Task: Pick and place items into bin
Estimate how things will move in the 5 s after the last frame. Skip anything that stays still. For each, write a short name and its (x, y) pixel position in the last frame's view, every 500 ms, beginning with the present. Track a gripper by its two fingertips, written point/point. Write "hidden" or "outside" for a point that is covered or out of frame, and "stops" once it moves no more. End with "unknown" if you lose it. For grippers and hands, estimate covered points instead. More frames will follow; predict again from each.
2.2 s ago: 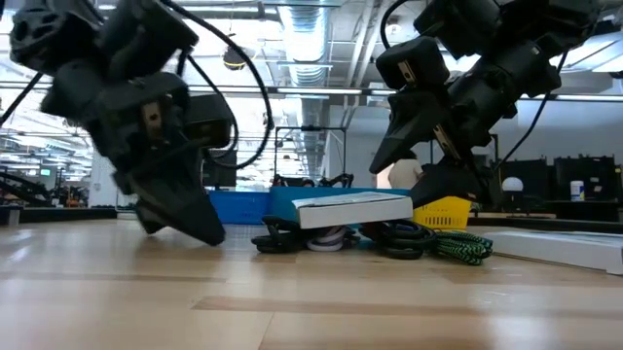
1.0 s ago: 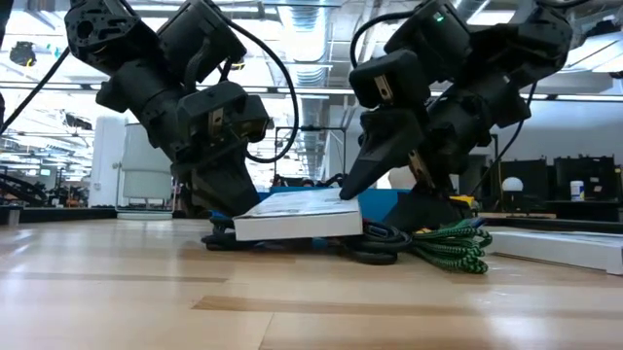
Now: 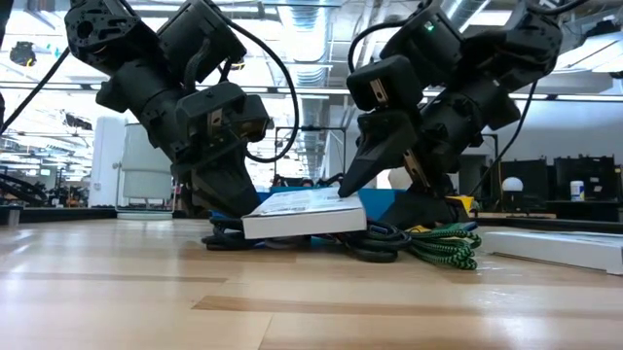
small white box: (304, 213) (303, 210) (292, 192) (323, 215) (317, 178) (311, 142) (313, 87) (316, 59) (319, 63) (318, 60) (315, 52)
black cable bundle: (237, 233) (237, 233) (248, 234) stops
white cable bundle: (286, 236) (291, 234) (295, 233) hidden hidden (301, 231) stops
dark coiled cable with red strap: (371, 240) (368, 239) (322, 224) (357, 240) stops
robot's left gripper: (264, 229)/(266, 226) (264, 229)/(265, 226) (264, 229)/(265, 226) (264, 229)/(266, 226) (264, 225)/(265, 221) (244, 118)/(245, 113) (237, 28)/(237, 21) (272, 26)/(273, 20) (280, 52)/(283, 34) (293, 60)/(296, 25) (326, 57)/(326, 19)
robot's right gripper: (339, 196)/(365, 239) (340, 191)/(363, 235) (310, 153)/(330, 199) (325, 184)/(336, 204) (317, 171)/(320, 176) (320, 122)/(322, 127) (331, 55)/(332, 59) (337, 52)/(337, 56) (338, 51)/(339, 55) (337, 50)/(338, 54) (337, 46)/(337, 50)

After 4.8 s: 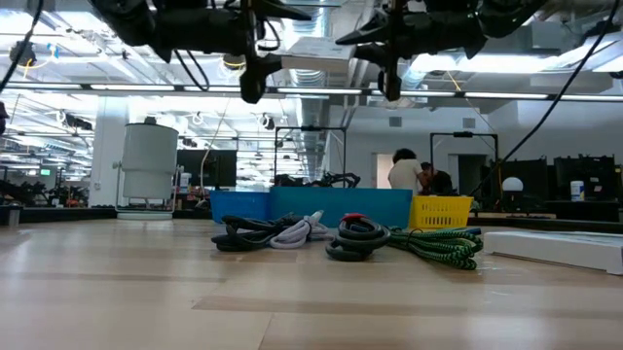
small white box: (316, 54) (313, 48) (305, 49) (292, 57) (262, 95) (239, 129) (240, 143) (242, 158) (243, 163) stops
robot's left gripper: (313, 55)/(314, 18) (332, 49)/(331, 26) (329, 50)/(329, 43) (308, 59)/(308, 54) (269, 106)/(271, 103) (243, 134)/(246, 132) (247, 156)/(250, 154) (245, 169)/(248, 167) (251, 166)/(256, 164) stops
robot's right gripper: (338, 48)/(338, 51) (336, 41)/(336, 49) (335, 35)/(335, 43) (337, 41)/(337, 49) (338, 47)/(338, 55) stops

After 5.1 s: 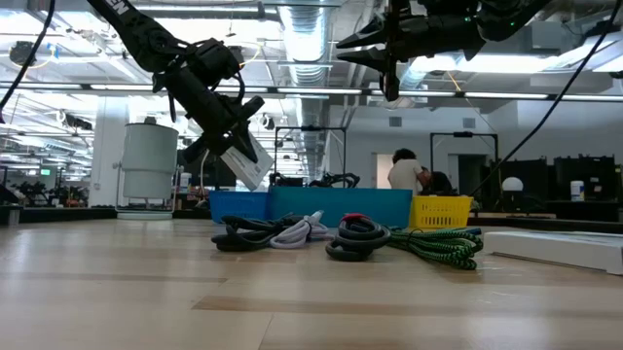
green and white Acer box: (576, 251) (576, 251) (576, 251) (576, 251) (576, 251) (576, 251) (576, 251) (576, 251) (576, 251) (576, 251) (556, 252)
robot's left gripper: (252, 165)/(257, 162) (248, 168)/(261, 160) (251, 167)/(263, 158) (250, 91)/(257, 76) (225, 23)/(226, 1) (222, 21)/outside (232, 22)/outside (267, 47)/(263, 18) (306, 61)/(304, 28) (311, 60)/(310, 25) (311, 61)/(311, 26)
robot's right gripper: (338, 48)/(338, 57) (338, 49)/(338, 57) (337, 48)/(338, 56) outside/(349, 6) (356, 40)/(355, 49) (448, 83)/(449, 86) (530, 120)/(535, 125) outside outside outside outside

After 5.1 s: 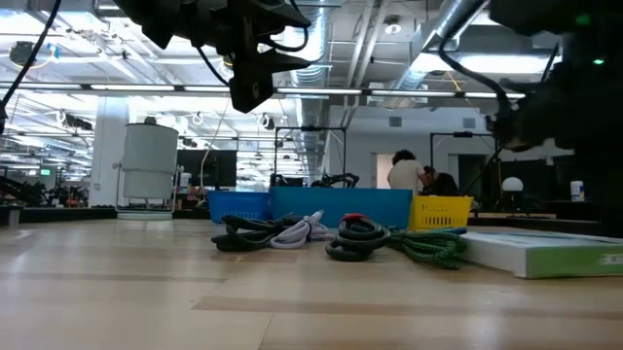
green and white Acer box: (551, 253) (496, 254) stops
dark coiled cable with red strap: (357, 237) (323, 234) stops
green braided cable: (425, 246) (341, 245) stops
robot's left gripper: (310, 62)/(310, 27) (310, 62)/(310, 27) (308, 66)/(308, 31) (261, 111)/(246, 86) (283, 118)/(273, 110) (245, 146)/(236, 133) (272, 81)/(272, 81) (264, 126)/(264, 126) (371, 143)/(371, 143) (345, 195)/(345, 195) (337, 179)/(337, 179)
robot's right gripper: outside (541, 239)/(546, 241) (520, 229)/(524, 233) (594, 249)/(597, 250) (573, 246)/(573, 247) (597, 262)/(593, 261) (609, 278)/(605, 276) (587, 266)/(588, 266) (577, 264)/(578, 265) stops

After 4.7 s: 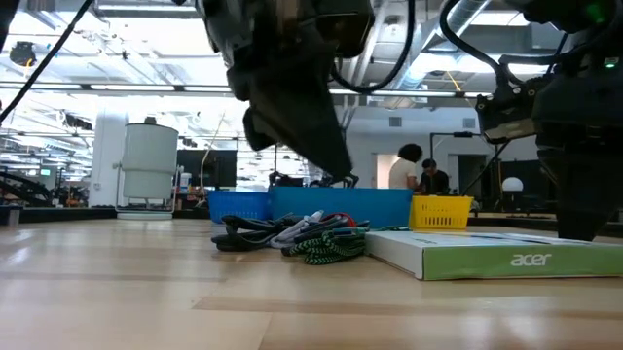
green and white Acer box: (494, 254) (494, 254) (471, 257) (471, 257) (471, 257) (468, 258) (466, 258) (469, 274) (467, 281) stops
green braided cable: (339, 245) (339, 245) (321, 243) stops
robot's left gripper: (346, 176)/(346, 176) (339, 178)/(339, 178) (331, 216)/(331, 216) (313, 238)/(313, 238) (314, 237)/(314, 237) (321, 234)/(321, 234) (322, 233)/(322, 233) (316, 236)/(316, 236) (327, 231)/(327, 231) (324, 233)/(324, 233) (321, 234)/(321, 234)
robot's right gripper: (578, 264)/(578, 264) (575, 263)/(575, 263) (543, 245)/(543, 246) (616, 230)/(616, 231) (527, 198)/(527, 198) (566, 279)/(566, 279) (585, 301)/(585, 301) outside (621, 321)/(621, 321) (511, 206)/(511, 206) (525, 228)/(525, 228)

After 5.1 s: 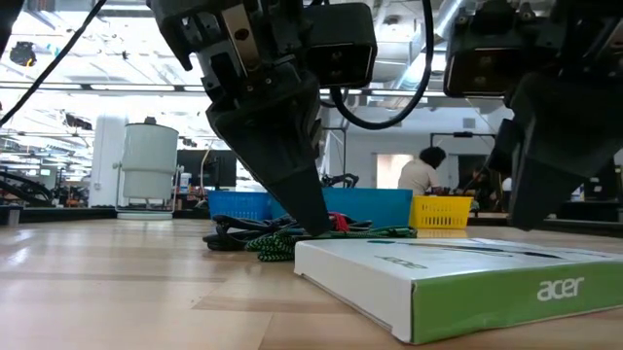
green and white Acer box: (462, 282) (462, 282) (462, 282) (462, 282) (462, 282) (462, 282) (462, 282) (462, 280) (455, 280) (441, 285) (442, 282)
robot's left gripper: (320, 235)/(320, 235) (280, 191)/(280, 191) (295, 82)/(295, 82) (202, 61)/(184, 39) (198, 76)/(150, 69) (237, 93)/(205, 102) (250, 71)/(217, 76) (250, 71)/(217, 77) (249, 72)/(216, 78) (244, 73)/(209, 78) (238, 74)/(199, 79)
robot's right gripper: (523, 228)/(523, 228) (523, 226)/(523, 226) (531, 240)/(531, 240) (547, 248)/(547, 248) (537, 237)/(537, 237) (511, 219)/(511, 219) (524, 243)/(524, 243) (527, 233)/(527, 233) (538, 283)/(538, 283) (545, 299)/(545, 299) (545, 300)/(545, 300)

